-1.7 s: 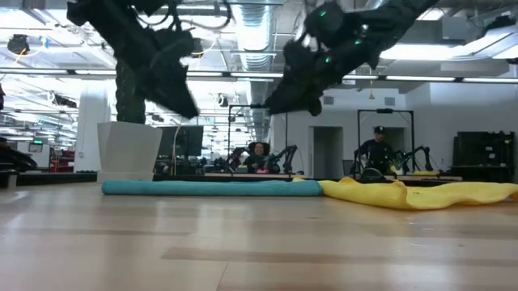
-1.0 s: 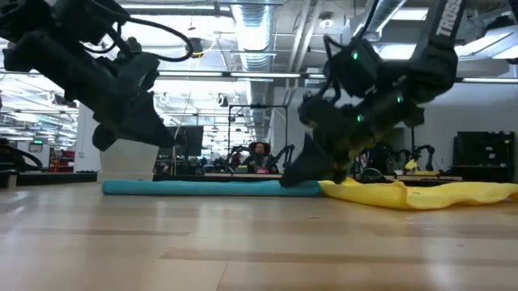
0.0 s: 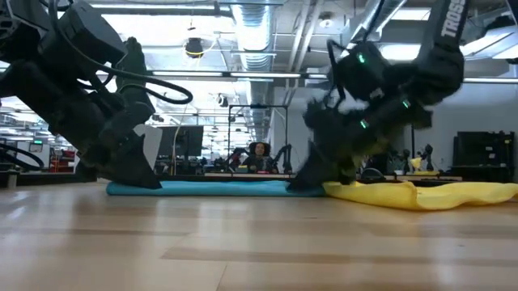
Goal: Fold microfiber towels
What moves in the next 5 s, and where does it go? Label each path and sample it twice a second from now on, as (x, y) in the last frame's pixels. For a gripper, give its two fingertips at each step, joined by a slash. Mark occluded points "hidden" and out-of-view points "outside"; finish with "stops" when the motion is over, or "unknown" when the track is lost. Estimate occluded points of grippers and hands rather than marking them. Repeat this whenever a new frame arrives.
robot's left gripper: (156, 193)/(156, 193) (161, 181)/(161, 181) (199, 124)/(199, 124) (245, 135)/(245, 135) (266, 188)/(266, 188) (255, 149)/(255, 149) (259, 181)/(259, 181) (253, 189)/(253, 189) (248, 195)/(248, 195) (251, 194)/(251, 194) (260, 164)/(260, 164)
robot's right gripper: (285, 186)/(285, 187) (286, 151)/(287, 153) (306, 172)/(306, 173) (311, 192)/(311, 192) (309, 154)/(310, 155) (314, 165)/(314, 165) (324, 176)/(323, 176) (320, 197)/(320, 197) (318, 148)/(317, 148) (325, 199)/(318, 194) (324, 198)/(323, 197)

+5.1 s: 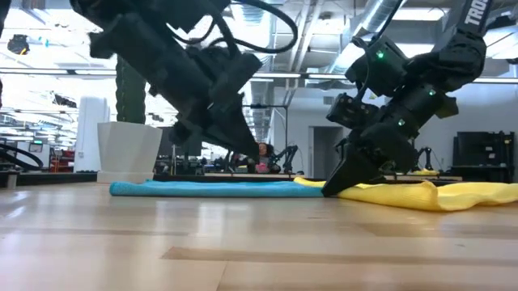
blue microfiber towel: (222, 189) (210, 186) (210, 186) (210, 186) (211, 186) (211, 187) (212, 187) (213, 184) (218, 177) (218, 175) (222, 179)
robot's left gripper: (258, 153)/(258, 153) (245, 187)/(245, 187) (236, 154)/(236, 154) (255, 165)/(255, 165) (251, 187)/(251, 187) (268, 170)/(268, 170) (284, 190)/(284, 190) (236, 147)/(236, 147) (186, 185)/(186, 185) (189, 182)/(189, 182) (206, 198)/(206, 198)
robot's right gripper: (324, 195)/(324, 195) (307, 172)/(306, 172) (302, 168)/(301, 168) (307, 173)/(307, 173) (308, 174)/(307, 174) (310, 176)/(309, 176) (311, 177)/(311, 177) (307, 173)/(307, 173) (276, 138)/(275, 138) (250, 131)/(250, 131) (250, 149)/(249, 149)

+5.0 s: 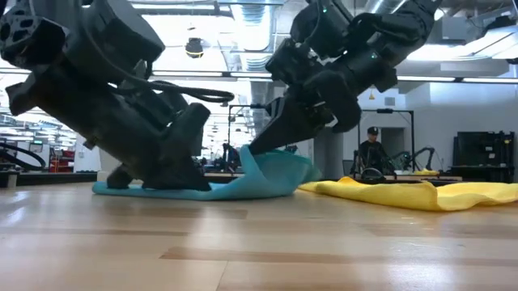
blue microfiber towel: (222, 179) (225, 178) (226, 178) (224, 181) (223, 184) (223, 184) (223, 184) (217, 190) stops
robot's left gripper: (206, 198)/(206, 198) (231, 193)/(231, 193) (238, 188)/(238, 188) (245, 176)/(245, 176) (239, 166)/(239, 166) (237, 126)/(237, 126) (245, 128)/(245, 128) (231, 174)/(231, 174) (234, 152)/(234, 152) (240, 158)/(240, 158) (228, 193)/(228, 193)
robot's right gripper: (250, 149)/(249, 149) (244, 140)/(243, 140) (239, 136)/(238, 135) (239, 139)/(238, 138) (228, 160)/(226, 159) (231, 115)/(233, 118) (280, 129)/(279, 133) (263, 170)/(262, 172) (252, 178)/(253, 179) (251, 168)/(254, 169) (254, 186)/(258, 186)

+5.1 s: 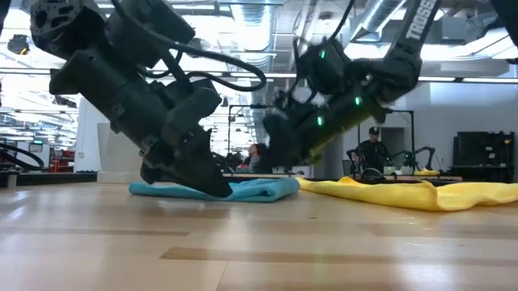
robot's left gripper: (226, 198)/(226, 198) (228, 197)/(228, 197) (236, 130)/(236, 130) (138, 168)/(142, 166) (129, 194)/(145, 188) (141, 195)/(144, 194) (148, 188)/(148, 188) (161, 164)/(161, 164) (164, 163)/(164, 163) (166, 162)/(166, 162) (169, 159)/(169, 159)
robot's right gripper: (252, 173)/(256, 173) (253, 173)/(256, 175) (259, 189)/(262, 190) (254, 176)/(257, 178) (249, 165)/(252, 168) (228, 157)/(231, 159) (220, 194)/(223, 196) (223, 144)/(226, 145) (229, 192)/(232, 192) (251, 164)/(252, 164) (243, 117)/(243, 117)

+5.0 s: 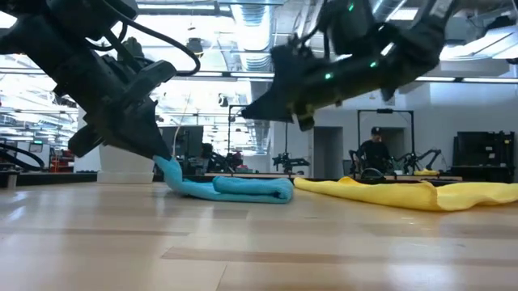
blue microfiber towel: (222, 187) (223, 186) (221, 188) (226, 185) (232, 175) (269, 181) (288, 183) (293, 183) stops
robot's left gripper: (169, 159)/(169, 159) (173, 156)/(173, 156) (172, 158)/(172, 158) (177, 153)/(177, 153) (208, 128)/(208, 128) (271, 136)/(271, 136) (314, 147)/(314, 147) (325, 142)/(325, 142) (325, 141)/(325, 141) (328, 138)/(333, 134) (327, 112)/(343, 95)
robot's right gripper: (243, 117)/(243, 117) (239, 157)/(240, 158) (219, 193)/(220, 194) (218, 123)/(220, 123) (298, 70)/(299, 71) (331, 72)/(332, 72) (345, 72)/(345, 73) (365, 133)/(365, 133) (362, 190)/(362, 190) (364, 191)/(364, 191) (355, 152)/(355, 153)

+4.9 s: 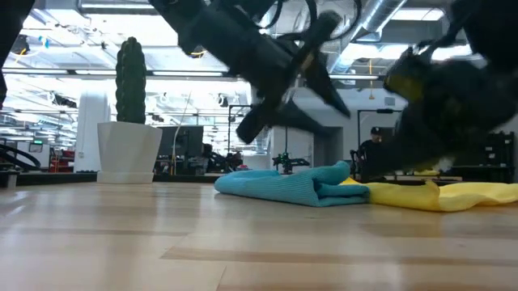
blue microfiber towel: (292, 186) (293, 186) (294, 187) (294, 187) (295, 191) (301, 191) stops
yellow microfiber towel: (427, 195) (428, 194) (429, 193) (429, 193) (430, 196) (439, 196) stops
robot's left gripper: (331, 132)/(348, 116) (281, 101)/(291, 93) (266, 136)/(276, 130) (255, 159)/(264, 153) (264, 185)/(273, 181) (267, 193)/(276, 189) (271, 175)/(280, 170) (266, 188)/(274, 185) (269, 162)/(279, 156) (256, 153)/(272, 148) (250, 162)/(266, 157)
robot's right gripper: (360, 176)/(360, 177) (318, 143)/(318, 144) (334, 178)/(334, 178) (312, 147)/(312, 147) (328, 199)/(328, 200) (331, 152)/(332, 153) (354, 208)/(355, 209) stops

